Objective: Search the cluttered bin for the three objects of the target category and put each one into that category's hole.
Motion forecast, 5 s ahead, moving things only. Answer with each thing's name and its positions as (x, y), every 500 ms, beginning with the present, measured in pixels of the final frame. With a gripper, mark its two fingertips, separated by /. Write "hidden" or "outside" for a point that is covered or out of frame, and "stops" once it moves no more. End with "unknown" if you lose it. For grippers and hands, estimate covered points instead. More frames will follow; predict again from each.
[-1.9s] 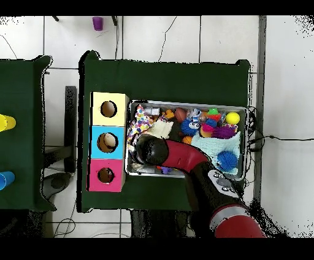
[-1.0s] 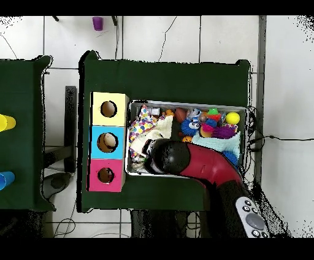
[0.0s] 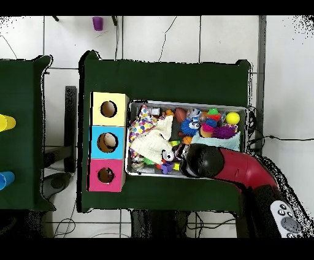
light blue cloth: (216, 151) (216, 151) (216, 151) (216, 151) (216, 152) (217, 153) (217, 153) (214, 154) (201, 152) (186, 145) (179, 148)
gripper: (186, 151)/(195, 155) (195, 143)/(204, 147) (203, 138)/(212, 142) (206, 141)/(215, 145) (204, 145)/(213, 149) (211, 145)/(211, 145) (211, 145)/(211, 145) (202, 149)/(202, 149) (181, 153)/(181, 153) (161, 154)/(161, 154) (150, 157)/(150, 157)

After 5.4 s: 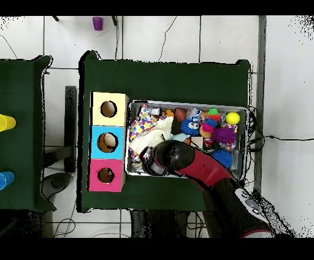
gripper: (147, 160)/(147, 160) (145, 162)/(145, 162) (142, 165)/(142, 165) (140, 159)/(146, 164) (139, 159)/(146, 164) (142, 152)/(150, 158) (146, 148)/(155, 153) (162, 154)/(170, 159) (179, 154)/(188, 158) (190, 148)/(199, 153) (201, 142)/(209, 147)

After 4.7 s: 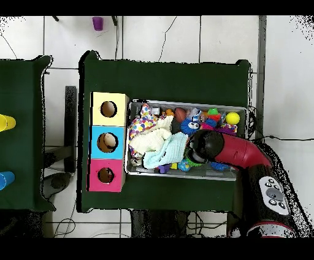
purple spiky ball: (224, 134) hidden hidden hidden hidden hidden (215, 150) stops
blue spiky ball: (221, 160) (221, 160) (221, 160) (221, 160) (221, 160) (221, 161) hidden hidden hidden hidden (223, 167)
green spiky ball: (196, 156) (196, 156) (196, 156) (196, 156) (196, 156) (196, 157) (196, 162) (195, 164) (194, 164) (195, 160) (196, 159)
multicolored spiky caterpillar toy: (210, 123) (210, 123) (210, 123) (210, 123) (212, 123) (210, 128) (205, 130) stops
gripper: (198, 144)/(207, 148) (205, 139)/(214, 144) (208, 137)/(216, 141) (209, 135)/(217, 139) (212, 136)/(219, 140) (212, 151)/(220, 156) (209, 162)/(216, 167) (208, 163)/(215, 168) (208, 161)/(216, 167) (210, 156)/(218, 161) (210, 154)/(218, 159)

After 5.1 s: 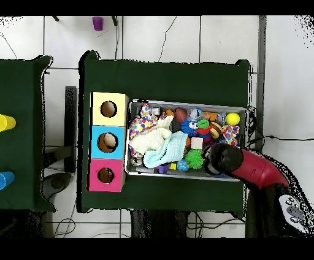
gripper: (210, 154)/(218, 159) (213, 143)/(221, 148) (220, 135)/(229, 139) (223, 128)/(232, 132) (221, 125)/(229, 129) (217, 126)/(225, 130) (215, 133)/(223, 137) (213, 137)/(221, 141) (210, 133)/(218, 137) (195, 127)/(203, 132) (181, 126)/(189, 130)

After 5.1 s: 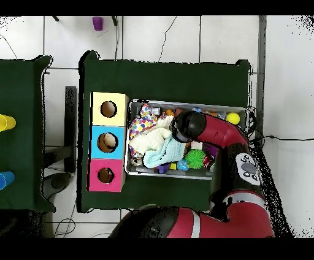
gripper: (181, 126)/(189, 130) (182, 125)/(189, 129) (193, 126)/(200, 131) (194, 127)/(201, 131) (193, 128)/(201, 132) (192, 130)/(200, 135) (191, 130)/(199, 135) (187, 132)/(194, 137) (183, 136)/(190, 142) (181, 136)/(187, 142) (191, 143)/(198, 148)

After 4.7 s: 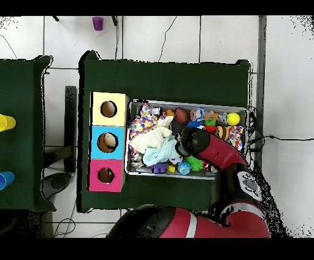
light blue cloth: (162, 151) (167, 149) (171, 148) stops
gripper: (185, 140)/(192, 146) (202, 148)/(210, 154) (217, 148)/(225, 154) (233, 130)/(241, 135) (242, 111)/(251, 117) (239, 109)/(247, 114) (237, 111)/(245, 116) (235, 108)/(243, 113) (234, 108)/(242, 113) (232, 114)/(240, 119) (231, 116)/(239, 120)

